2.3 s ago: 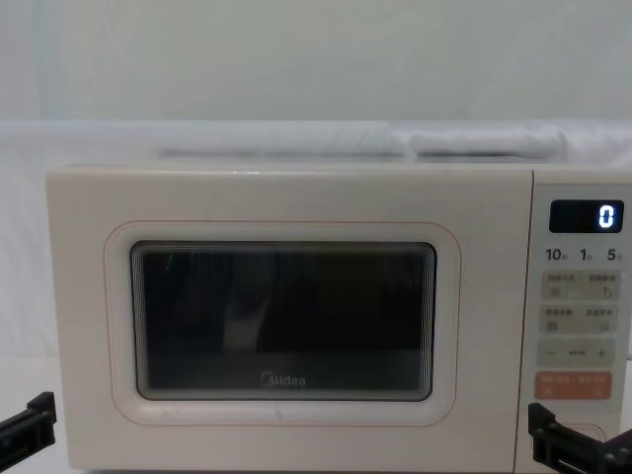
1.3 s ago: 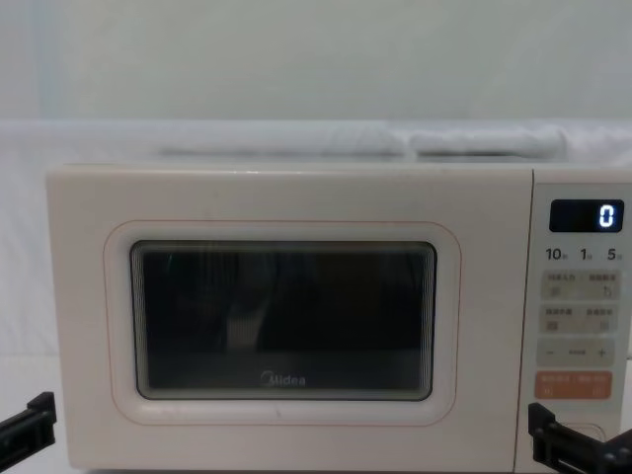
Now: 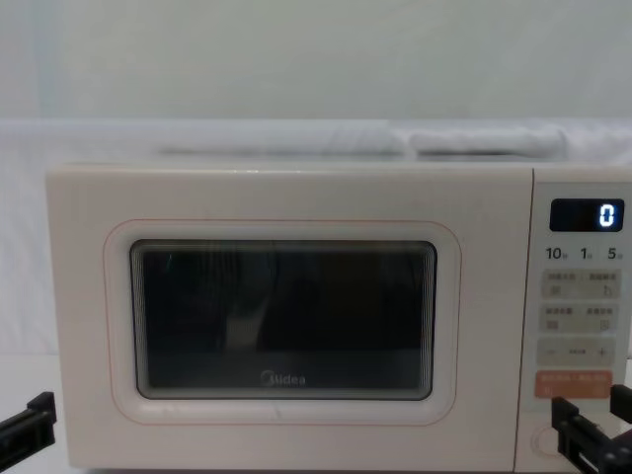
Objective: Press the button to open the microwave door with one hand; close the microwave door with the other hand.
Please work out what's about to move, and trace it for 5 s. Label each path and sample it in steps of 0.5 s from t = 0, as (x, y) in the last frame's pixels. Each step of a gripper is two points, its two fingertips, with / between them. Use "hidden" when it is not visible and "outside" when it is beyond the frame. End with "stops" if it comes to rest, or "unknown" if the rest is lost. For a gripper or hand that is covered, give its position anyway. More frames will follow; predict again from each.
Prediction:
right gripper: (559, 407)/(616, 395) (580, 405)/(605, 400) (589, 404)/(600, 402) (589, 405)/(600, 403) (597, 407)/(608, 405) (591, 414)/(601, 412) (584, 428)/(594, 426) (576, 443)/(585, 441) (568, 443)/(577, 441) (564, 440)/(573, 438) (564, 436)/(573, 434)

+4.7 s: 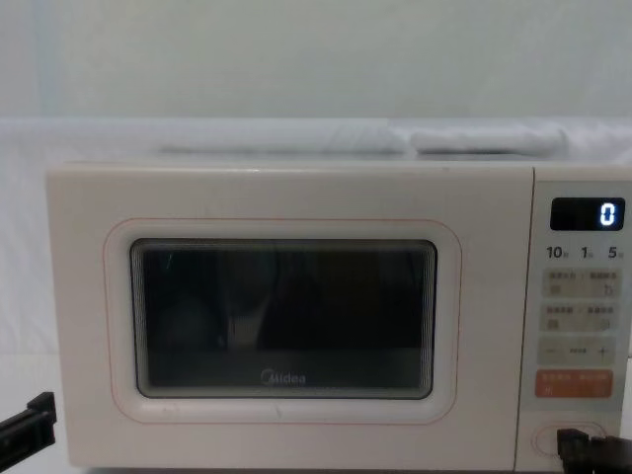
cream microwave door with window: (290, 319) (290, 319) (290, 319) (288, 322) (246, 330) (144, 345) (41, 360) (35, 370) stops
right gripper: (562, 438)/(571, 436) (566, 435)/(575, 433) (570, 436)/(579, 435) (558, 436)/(567, 434) (553, 436)/(562, 434) (557, 438)/(566, 436) (562, 439)/(571, 437) (580, 435)/(590, 433) outside outside outside

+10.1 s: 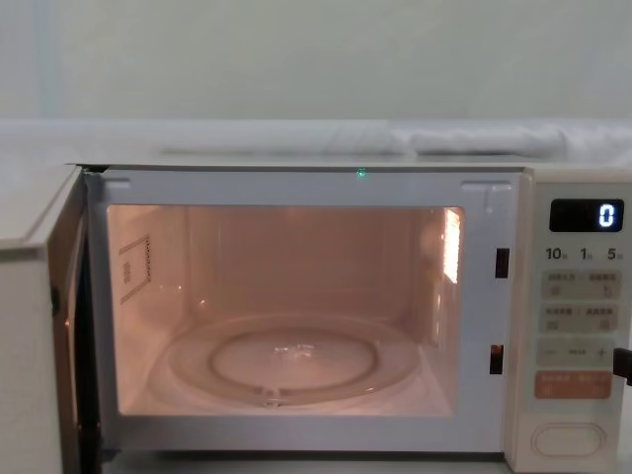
cream microwave door with window: (34, 370) (34, 370) (153, 375) (227, 360) (301, 346) (302, 338) (299, 329) (297, 323) (295, 320) (294, 318) (291, 317)
left gripper: outside outside (99, 277)/(87, 272) (272, 254)/(260, 249) (444, 230)/(433, 226) (504, 234)/(493, 230) (506, 241)/(496, 237) (499, 235)/(489, 231) (502, 218)/(493, 214) (508, 213)/(498, 209) (505, 210)/(495, 207)

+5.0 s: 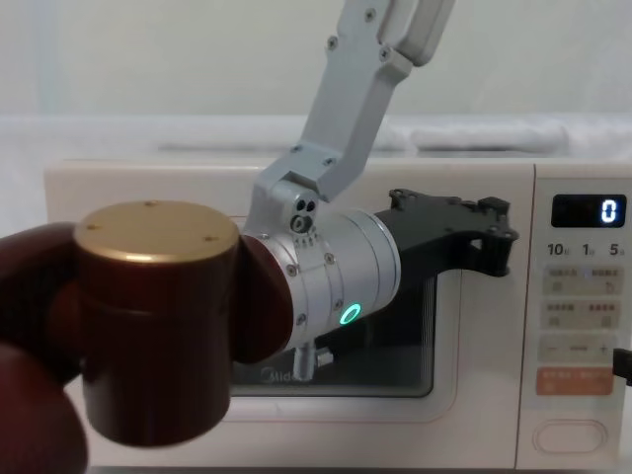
left gripper: (505, 210)/(495, 206) (465, 231)/(454, 228) (303, 290)/(291, 286) (107, 349)/(94, 346) outside (0, 413)/(0, 410) (1, 415)/(0, 410) (4, 416)/(0, 410) (10, 415)/(0, 408) (36, 412)/(0, 405) (53, 413)/(0, 406)

